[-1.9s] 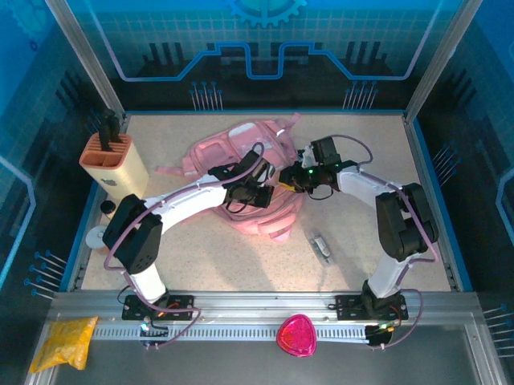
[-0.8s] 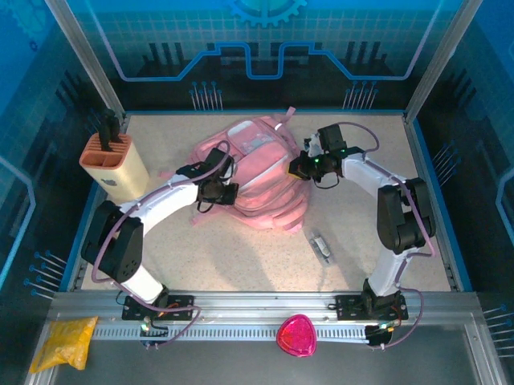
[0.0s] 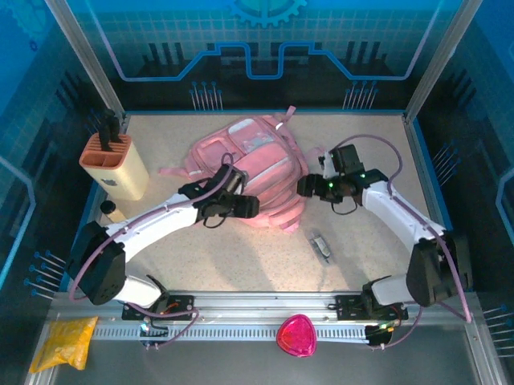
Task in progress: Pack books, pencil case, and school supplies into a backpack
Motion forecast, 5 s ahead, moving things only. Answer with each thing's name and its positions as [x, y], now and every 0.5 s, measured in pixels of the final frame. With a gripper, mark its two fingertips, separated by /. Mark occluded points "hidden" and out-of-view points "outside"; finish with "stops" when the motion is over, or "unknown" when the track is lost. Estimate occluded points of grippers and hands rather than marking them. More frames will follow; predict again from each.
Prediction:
small gray stationery item in clear case: [321, 248] [321, 248] hidden hidden hidden [318, 220] [311, 210] [305, 199] [297, 181] [289, 164] hidden
robot's left gripper: [236, 203]/[253, 204] [247, 217]/[268, 217] [243, 217]/[266, 216] [242, 217]/[266, 216] [242, 203]/[268, 205] [247, 182]/[271, 196] [243, 178]/[261, 189] [247, 173]/[259, 179] [258, 169]/[259, 169] [266, 167]/[268, 167] [267, 166]/[268, 166]
robot's right gripper: [300, 188]/[317, 193] [308, 243]/[332, 244] [308, 259]/[328, 257] [312, 260]/[326, 258] [315, 255]/[326, 254] [317, 234]/[329, 234] [310, 232]/[321, 231] [303, 223]/[313, 222] [294, 213]/[303, 212] [284, 184]/[294, 185] [278, 177]/[293, 181]

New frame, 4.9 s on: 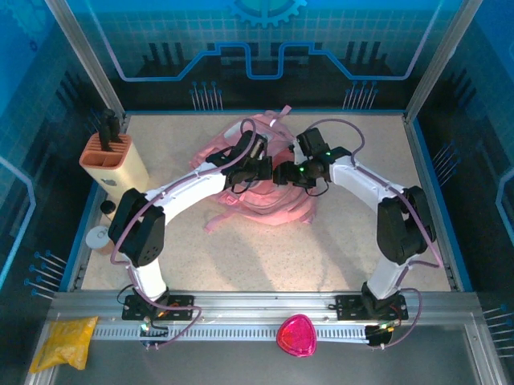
robot's left gripper: [266, 166]/[268, 166] [269, 167]/[270, 167] [268, 167]/[269, 167] [268, 167]/[270, 167] [267, 170]/[277, 169] [226, 184]/[241, 178] [234, 186]/[242, 181] [254, 184]/[255, 184] [257, 185]/[257, 184] [256, 184]/[256, 184] [247, 183]/[247, 183]
robot's right gripper: [276, 179]/[291, 182] [280, 177]/[284, 179] [275, 178]/[280, 180] [268, 184]/[270, 185] [282, 184]/[290, 186] [276, 199]/[290, 198] [268, 206]/[283, 204] [270, 204]/[284, 203] [261, 206]/[270, 206] [270, 206]/[270, 206] [292, 203]/[292, 203]

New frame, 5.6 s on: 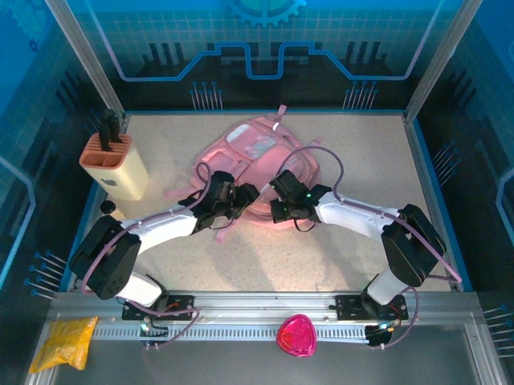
pink backpack: [257, 172] [251, 175] [244, 179] [237, 180] [230, 181] [230, 181] [230, 181] [232, 180] stops
robot's left gripper: [247, 201]/[257, 191] [261, 195]/[262, 194] [240, 199]/[241, 198] [208, 197]/[216, 190] [252, 191]/[257, 187] [248, 192]/[253, 188] [244, 198]/[248, 196] [244, 199]/[248, 197] [205, 179]/[228, 169] [143, 194]/[172, 186] [162, 183]/[189, 181]
robot's right gripper: [279, 209]/[279, 209] [281, 207]/[281, 207] [295, 194]/[295, 194] [282, 190]/[282, 190] [280, 191]/[280, 191] [279, 192]/[280, 192] [283, 186]/[283, 186] [280, 173]/[284, 172] [303, 157]/[331, 155] [349, 185]/[377, 191] [334, 181]/[361, 181]

